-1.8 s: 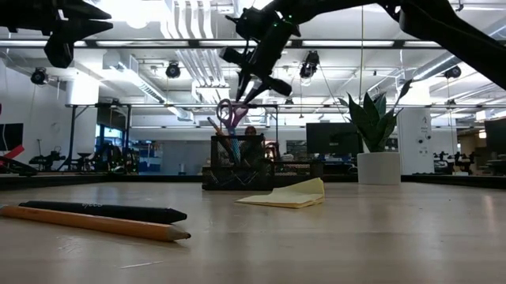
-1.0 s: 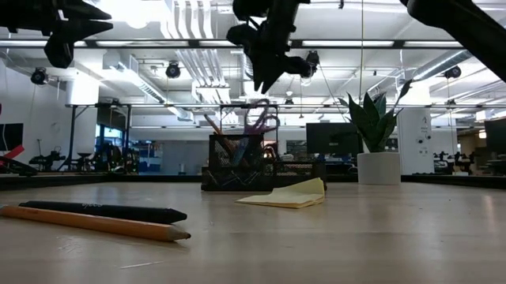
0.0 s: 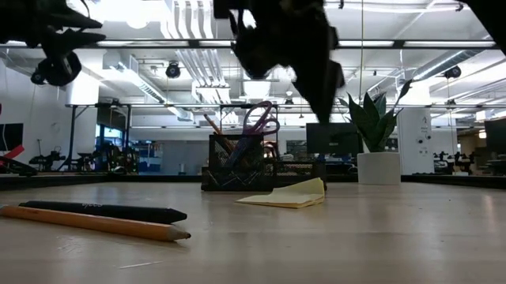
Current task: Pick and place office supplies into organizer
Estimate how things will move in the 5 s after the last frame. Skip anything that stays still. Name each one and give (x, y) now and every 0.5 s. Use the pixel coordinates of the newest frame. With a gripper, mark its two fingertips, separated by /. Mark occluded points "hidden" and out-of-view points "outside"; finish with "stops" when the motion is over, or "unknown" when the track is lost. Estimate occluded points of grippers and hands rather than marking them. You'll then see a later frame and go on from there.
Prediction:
yellow sticky notes: (288, 196) (288, 196) (289, 196) (292, 195) (286, 164) (280, 136) (287, 149) (293, 161) (294, 170) (295, 178) (296, 180)
robot's left gripper: (105, 38)/(103, 29) (102, 35)/(100, 27) (108, 41)/(107, 33) (110, 44)/(109, 36) (110, 45)/(109, 37) (111, 46)/(110, 39) (111, 45)/(110, 38) (112, 45)/(111, 38) (112, 47)/(112, 41) (112, 47)/(112, 41) (109, 46)/(107, 38)
robot's right gripper: (315, 111)/(323, 123) (305, 171)/(314, 179) (301, 193)/(311, 198) (302, 205)/(308, 206) (306, 203)/(306, 203) (291, 123)/(291, 123) (302, 119)/(302, 119) (293, 152)/(294, 152) (291, 158)/(291, 157) (293, 156)/(292, 153) (197, 121)/(211, 133)

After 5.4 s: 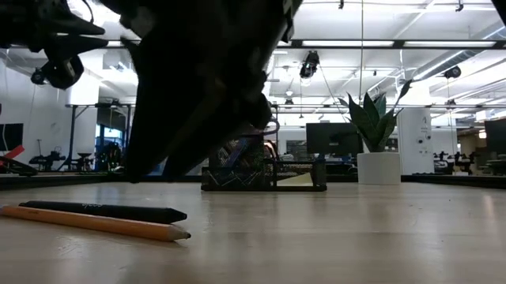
black pen: (104, 211) (105, 211) (111, 209) (138, 179) (194, 109) (213, 99) (212, 106) (219, 94) (222, 90) (218, 88) (214, 86)
robot's left gripper: (107, 43)/(105, 36) (108, 40)/(106, 32) (109, 42)/(107, 34) (109, 42)/(107, 34) (109, 42)/(107, 34) (108, 39)/(106, 32) (113, 46)/(111, 40) (149, 54)/(150, 49) (182, 77)/(183, 72) (194, 77)/(194, 68) (201, 81)/(202, 68)
robot's right gripper: (132, 176)/(164, 179) (127, 217)/(157, 208) (165, 237)/(171, 234) (144, 196)/(145, 196) (213, 93)/(214, 93) (225, 106)/(226, 106) (217, 124)/(217, 124) (232, 102)/(233, 102) (235, 97)/(235, 97) (231, 97)/(231, 97) (226, 95)/(227, 95)

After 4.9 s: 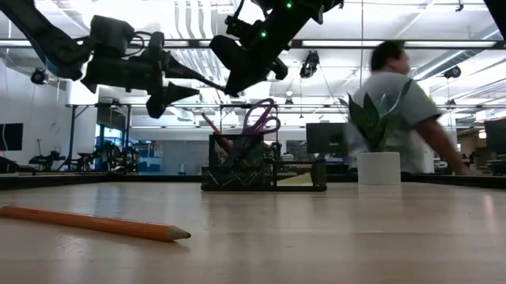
black pen: (214, 85) (214, 87) (213, 92) (213, 98) (213, 105) (220, 124) (224, 140) (216, 140) stops
robot's left gripper: (198, 86)/(199, 72) (210, 82)/(211, 70) (210, 76)/(210, 75) (208, 80)/(208, 78) (209, 74)/(209, 73) (220, 85)/(220, 85) (230, 115)/(230, 115) (226, 104)/(228, 100) (183, 57)/(180, 45) (141, 51)/(129, 32) (97, 36)/(96, 35)
robot's right gripper: (227, 94)/(228, 94) (225, 95)/(227, 95) (233, 104)/(236, 104) (254, 118)/(264, 116) (233, 95)/(244, 95) (241, 39)/(253, 37) (248, 47)/(260, 46) (250, 49)/(261, 48) (243, 83)/(251, 89) (213, 81)/(224, 96) (179, 141)/(193, 147)

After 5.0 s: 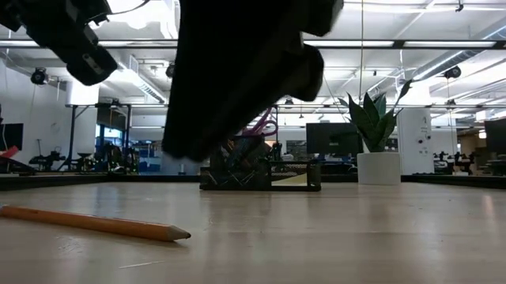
orange pencil: (95, 223) (95, 223) (95, 223) (95, 223) (92, 226) (89, 223) (79, 221) (84, 216) (86, 215) (86, 215) (83, 212)
robot's left gripper: (94, 37)/(94, 36) (79, 59)/(79, 59) (64, 83)/(64, 83) (56, 90)/(56, 90) (41, 99)/(41, 99) (26, 95)/(26, 95) (12, 89)/(12, 89) (16, 90)/(16, 90) (21, 99)/(21, 99) (21, 102)/(21, 102) (25, 109)/(25, 109)
robot's right gripper: (178, 148)/(191, 153) (191, 188)/(194, 188) (167, 210)/(170, 210) (168, 223)/(182, 220) (164, 252)/(166, 251) (172, 277)/(172, 277) (148, 280)/(148, 279) (141, 233)/(154, 232) (158, 202)/(177, 203) (155, 227)/(162, 226) (158, 236)/(158, 236)

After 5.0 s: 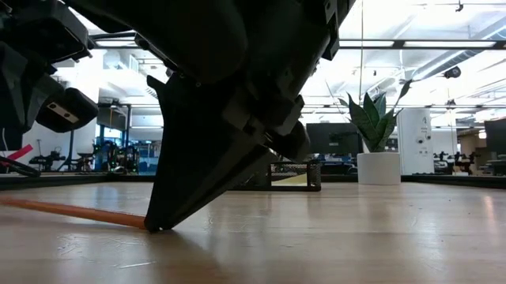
orange pencil: (83, 212) (82, 210) (82, 209) (81, 208) (101, 160) (155, 81) (200, 76) (212, 98) (216, 122) (221, 126) (225, 141)
robot's left gripper: (25, 109)/(25, 109) (14, 128)/(14, 128) (33, 163)/(3, 156) (20, 186)/outside (20, 173)/(18, 173) (111, 56)/(110, 56) (162, 49)/(162, 49) (187, 70)/(187, 70) (194, 91)/(194, 91) (206, 94)/(205, 94) (214, 101)/(210, 103)
robot's right gripper: (158, 236)/(158, 236) (162, 247)/(163, 247) (162, 247)/(162, 246) (161, 245)/(161, 245) (161, 235)/(161, 235) (255, 112)/(256, 112) (288, 76)/(288, 77) (274, 79)/(274, 79) (266, 74)/(267, 74) stops

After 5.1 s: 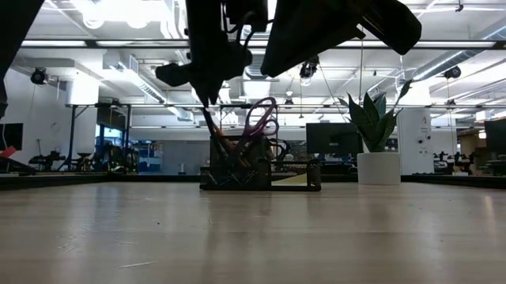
robot's left gripper: (214, 101)/(210, 103) (204, 44)/(201, 45) outside outside outside (102, 26)/(99, 20) (110, 58)/(110, 52) (128, 71)/(127, 65) (132, 90)/(131, 84) (134, 99)/(133, 93) (134, 101)/(133, 96)
robot's right gripper: (266, 74)/(267, 74) (276, 80)/(276, 80) outside outside (319, 6)/(319, 6) (354, 38)/(354, 38) (375, 69)/(375, 69) (382, 60)/(382, 60) stops

